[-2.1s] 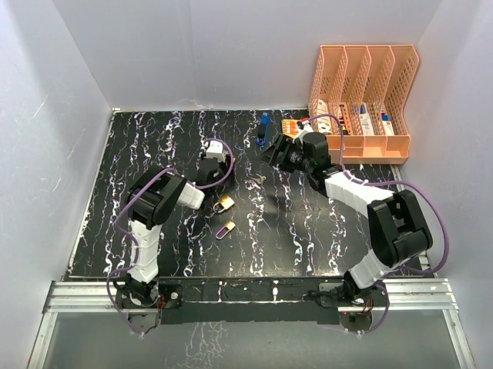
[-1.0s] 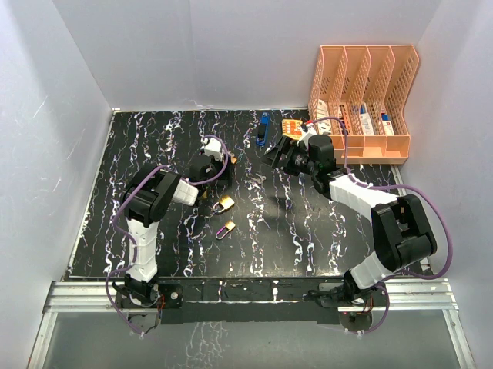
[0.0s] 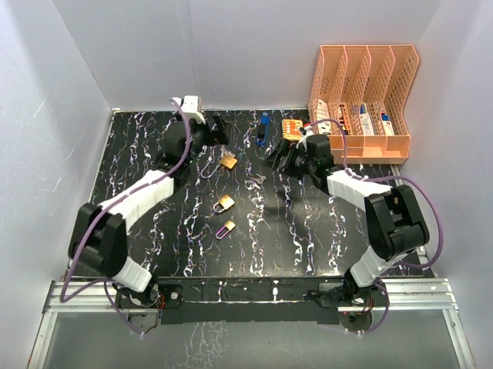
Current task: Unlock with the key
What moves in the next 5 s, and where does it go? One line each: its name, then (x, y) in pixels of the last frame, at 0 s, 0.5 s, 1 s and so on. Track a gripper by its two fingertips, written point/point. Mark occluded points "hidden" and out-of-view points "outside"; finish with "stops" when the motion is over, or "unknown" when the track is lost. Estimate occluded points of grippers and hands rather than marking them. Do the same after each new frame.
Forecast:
small silver key: (255, 182) (255, 182) (255, 182) (255, 182) (255, 182) (251, 183) (247, 177) (243, 171) (241, 166) (252, 167) (256, 167)
robot's left gripper: (207, 123)/(232, 124) (204, 166)/(225, 164) (205, 173)/(225, 171) (205, 174)/(225, 172) (204, 174)/(225, 172) (204, 175)/(225, 173) (204, 175)/(225, 174) (207, 178)/(227, 178) (216, 174)/(233, 176) (222, 164)/(235, 166) (232, 169)/(242, 172)
robot's right gripper: (261, 164)/(279, 170) (253, 173)/(263, 172) (253, 180)/(259, 178) (250, 183)/(255, 181) (252, 181)/(253, 181) (250, 181)/(252, 180) (250, 180)/(251, 179) (250, 177)/(251, 177) (244, 166)/(244, 166) (258, 170)/(259, 169) (260, 165)/(261, 165)

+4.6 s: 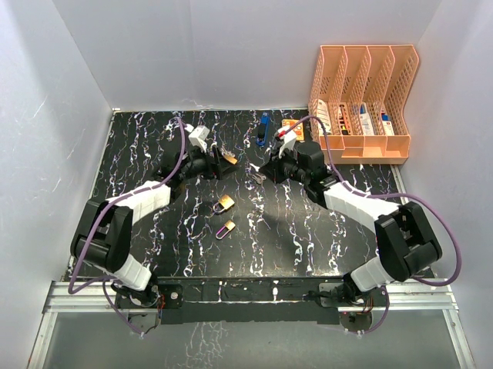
small silver key: (255, 168) (256, 167) (255, 171) (255, 175) (254, 179) (254, 178) (256, 172) (261, 162) (265, 154) (265, 153) (261, 158)
robot's left gripper: (227, 166)/(238, 168) (234, 168)/(243, 171) (244, 172)/(252, 176) (249, 175)/(254, 179) (251, 178)/(254, 180) (252, 178)/(253, 179) (251, 178)/(251, 179) (251, 171)/(251, 171) (257, 166)/(258, 166) (264, 164)/(264, 164) (263, 161)/(264, 161)
robot's right gripper: (260, 168)/(261, 168) (260, 167)/(261, 167) (257, 171)/(258, 170) (257, 176)/(257, 175) (256, 177)/(257, 176) (256, 178)/(257, 177) (255, 175)/(260, 169) (264, 156)/(270, 154) (263, 155)/(266, 156) stops

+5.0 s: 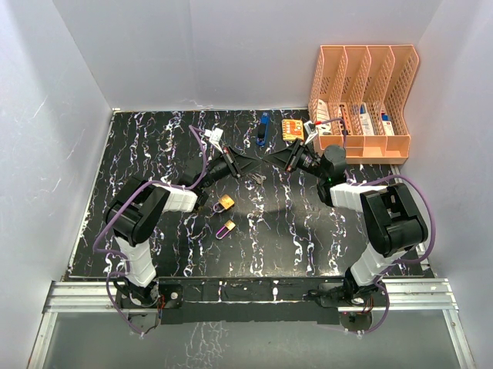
small silver key: (261, 158) (263, 159) (265, 164) (269, 170) (271, 175) stops
robot's left gripper: (263, 161)/(264, 161) (263, 160)/(264, 160) (243, 159)/(252, 158) (226, 176)/(248, 178) (215, 192)/(239, 199) (221, 211)/(245, 221) (217, 220)/(240, 230) (219, 221)/(238, 230) (221, 222)/(236, 229) (225, 223)/(238, 229) (226, 226)/(234, 229)
robot's right gripper: (264, 156)/(265, 156) (264, 156)/(264, 156) (265, 156)/(265, 156) (273, 167)/(274, 167) stops

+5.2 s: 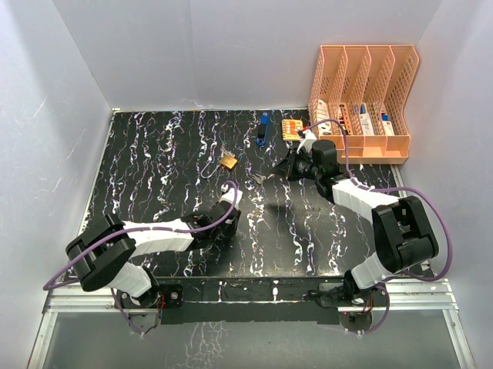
small brass padlock with long shackle: hidden hidden (250, 197) (250, 191) (250, 190) (250, 190) (251, 189) (254, 185) (257, 181) hidden hidden
small silver key: (270, 175) (269, 175) (261, 176) (262, 178) (259, 179) (257, 180) hidden hidden hidden hidden hidden
robot's left gripper: (226, 226)/(234, 229) (237, 210)/(244, 215) (249, 191)/(256, 197) (251, 185)/(257, 192) (251, 184)/(257, 190) (251, 184)/(257, 190) (252, 186)/(259, 192) (256, 179)/(262, 185) (257, 172)/(264, 178) (255, 167)/(262, 172) (258, 167)/(266, 172)
robot's right gripper: (271, 170)/(272, 170) (269, 168)/(270, 168) (264, 172)/(265, 171) (267, 174)/(268, 174) (262, 174)/(263, 174) (259, 176)/(260, 175) (259, 179)/(260, 178) (260, 174)/(261, 173) (260, 168)/(262, 168) (261, 163)/(262, 163) (264, 163)/(266, 163)

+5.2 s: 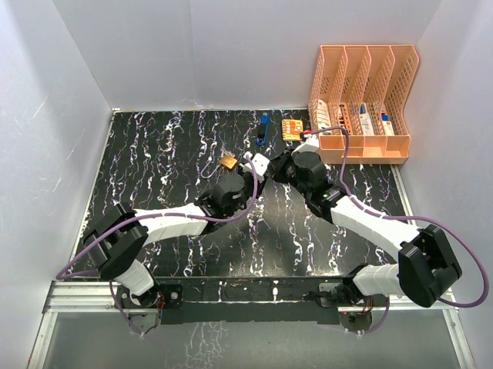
robot's left gripper: (259, 168)/(266, 173) (252, 171)/(259, 174) (245, 169)/(252, 171) (252, 164)/(258, 166) (254, 166)/(261, 168) (253, 170)/(260, 171) (250, 167)/(256, 168) (252, 169)/(258, 169) (254, 171)/(260, 171) (248, 173)/(254, 174) (233, 197)/(239, 198)
robot's right gripper: (264, 163)/(266, 164) (267, 163)/(274, 164) (267, 167)/(278, 168) (258, 178)/(269, 178) (255, 181)/(266, 181) (254, 180)/(265, 180) (257, 177)/(268, 177) (258, 176)/(269, 176) (254, 177)/(265, 177) (268, 170)/(280, 172) (278, 167)/(291, 169)

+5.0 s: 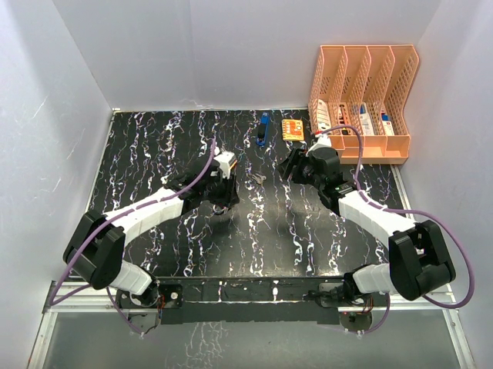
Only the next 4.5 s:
robot's left gripper: (232, 199)/(238, 200) (232, 221)/(239, 224) (226, 232)/(233, 236) (225, 231)/(238, 238) (218, 197)/(245, 207) (210, 190)/(237, 196) (207, 190)/(234, 195) stops
robot's right gripper: (277, 167)/(291, 169) (276, 169)/(289, 171) (276, 169)/(289, 171) (276, 169)/(289, 171) (272, 173)/(287, 175) (256, 176)/(269, 174) (257, 176)/(268, 174) (257, 176)/(266, 173) (255, 179)/(262, 176) (257, 179)/(259, 178)

